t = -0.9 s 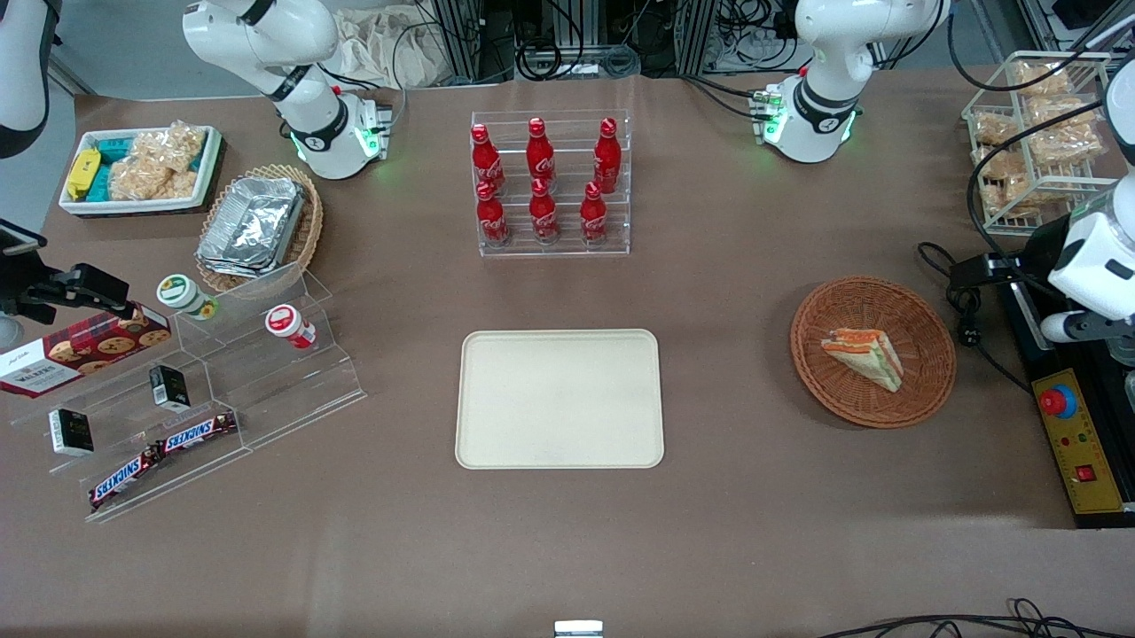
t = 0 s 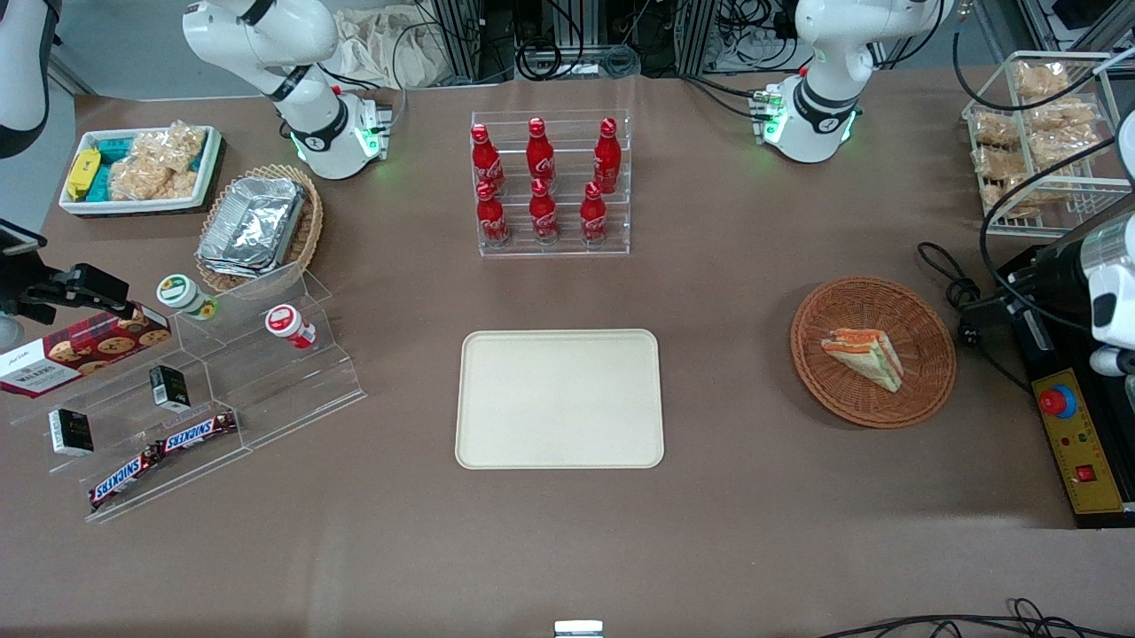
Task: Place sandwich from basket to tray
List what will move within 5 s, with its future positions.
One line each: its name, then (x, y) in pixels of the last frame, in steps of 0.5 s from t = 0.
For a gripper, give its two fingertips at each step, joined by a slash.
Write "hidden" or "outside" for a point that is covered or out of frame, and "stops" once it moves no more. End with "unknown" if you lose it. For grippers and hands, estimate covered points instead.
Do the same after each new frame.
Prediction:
wrapped triangular sandwich: (865, 354) (865, 354) (865, 354) (865, 354) (865, 354) (865, 356) (898, 342) (890, 361) (759, 399) hidden hidden
gripper: (969, 324)/(1021, 290) (936, 378)/(953, 328) (900, 386)/(910, 339) (879, 371)/(889, 327) (867, 369)/(878, 327) (872, 365)/(875, 350) (905, 349)/(910, 337) (918, 355)/(927, 347) (738, 397)/(749, 394) (650, 405)/(660, 403) (619, 394)/(634, 392)

